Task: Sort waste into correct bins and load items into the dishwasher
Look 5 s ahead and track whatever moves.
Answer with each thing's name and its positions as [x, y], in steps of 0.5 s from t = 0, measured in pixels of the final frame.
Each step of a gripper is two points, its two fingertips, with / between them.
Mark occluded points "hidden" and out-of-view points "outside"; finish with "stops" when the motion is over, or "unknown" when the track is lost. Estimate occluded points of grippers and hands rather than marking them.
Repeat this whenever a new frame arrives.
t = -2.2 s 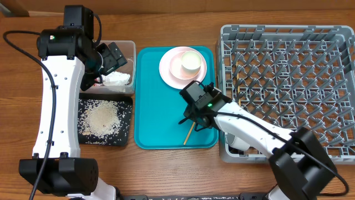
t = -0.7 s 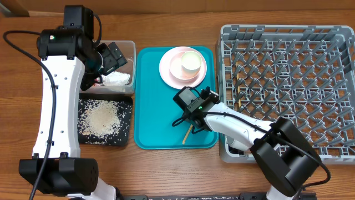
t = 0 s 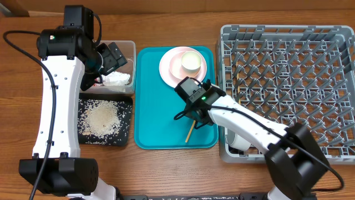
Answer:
wooden chopstick: [199, 113] [202, 101] [223, 91] [244, 81] [248, 74] [245, 89] [241, 88] [240, 87] hidden hidden hidden
robot's right gripper: [199, 115]/[199, 115] [204, 103]/[204, 103] [233, 95]/[233, 95] [249, 84]/[249, 84] [247, 78]/[248, 77] [244, 78]/[251, 77] [236, 79]/[245, 77] [227, 85]/[235, 85] [220, 93]/[225, 93] [221, 96]/[225, 96] [221, 97]/[225, 96]

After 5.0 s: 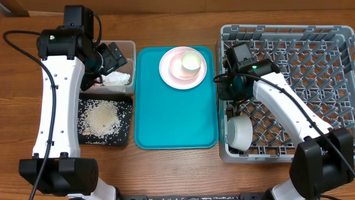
white cup: [191, 62] [191, 62] [191, 62] [191, 62] [191, 62] hidden hidden hidden hidden hidden [214, 50]
robot's right gripper: [221, 97]/[225, 96] [222, 99]/[225, 99] [222, 99]/[225, 99] [216, 89]/[224, 89] [205, 50]/[213, 47] [182, 64]/[189, 60] [177, 67]/[184, 63] [178, 68]/[183, 65] [181, 68]/[182, 67] [186, 67]/[186, 67] [232, 51]/[232, 51]

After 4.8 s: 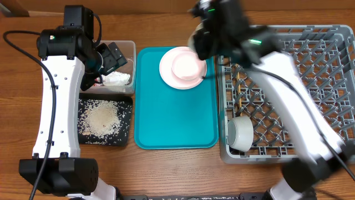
white cup: [199, 38] [236, 68] [232, 78] [228, 89] [248, 86] [257, 83] [259, 82] [252, 82] [243, 82] hidden hidden
robot's right gripper: [200, 42]/[200, 42] [237, 67]/[237, 67] [234, 86]/[234, 86] [233, 93]/[233, 93] [245, 99]/[247, 100] [249, 103]/[252, 105] [268, 74]/[271, 75] [268, 76]/[271, 77] [252, 82]/[255, 83] [253, 78]/[256, 78] [220, 84]/[231, 80]

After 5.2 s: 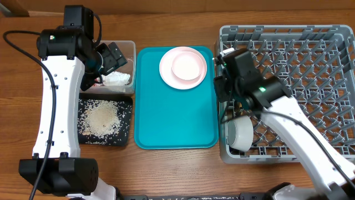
white cup: hidden hidden hidden hidden hidden [243, 80] [228, 84] [227, 83] [236, 76] [233, 73] [233, 74]
robot's right gripper: [217, 87]/[228, 82] [249, 94]/[265, 92] [248, 94]/[260, 93] [257, 90]/[260, 90] [257, 89]/[257, 89] [232, 91]/[232, 91] [229, 85]/[229, 85] [226, 88]/[227, 88] [235, 101]/[237, 102] [251, 92]/[252, 92] [224, 57]/[225, 57]

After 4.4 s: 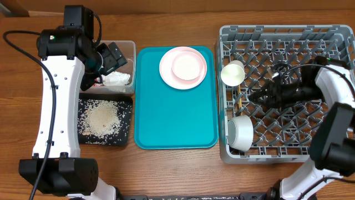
white cup: [233, 73] [233, 74] [235, 81] [236, 91] [234, 89] hidden hidden [234, 84] [237, 85] [236, 83] [231, 77]
robot's right gripper: [249, 98]/[251, 99] [231, 55]/[232, 54] [221, 64]/[221, 64] [228, 73]/[228, 73] [230, 79]/[232, 78] [213, 98]/[224, 97] [209, 93]/[225, 95] [214, 87]/[227, 89] [222, 87]/[225, 87] [234, 82]/[234, 82] [229, 85]/[230, 85]

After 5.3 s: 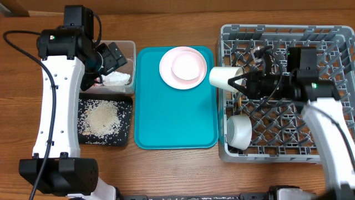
white cup: [226, 78] [232, 82] [236, 89] [236, 98] stops
small pink bowl: [186, 66] [186, 66] [186, 66] [186, 66] [186, 66] [186, 66] [186, 66] [187, 66] [185, 65] [206, 48] [232, 42]
robot's right gripper: [228, 85]/[228, 84] [237, 92]/[237, 92] [249, 101]/[251, 102] [264, 88]/[268, 89] [210, 74]/[220, 70] [186, 78]/[197, 72] [173, 68]/[184, 61] [175, 78]/[179, 74] [179, 80]/[179, 80] [187, 42]/[187, 42] [246, 43]/[246, 43]

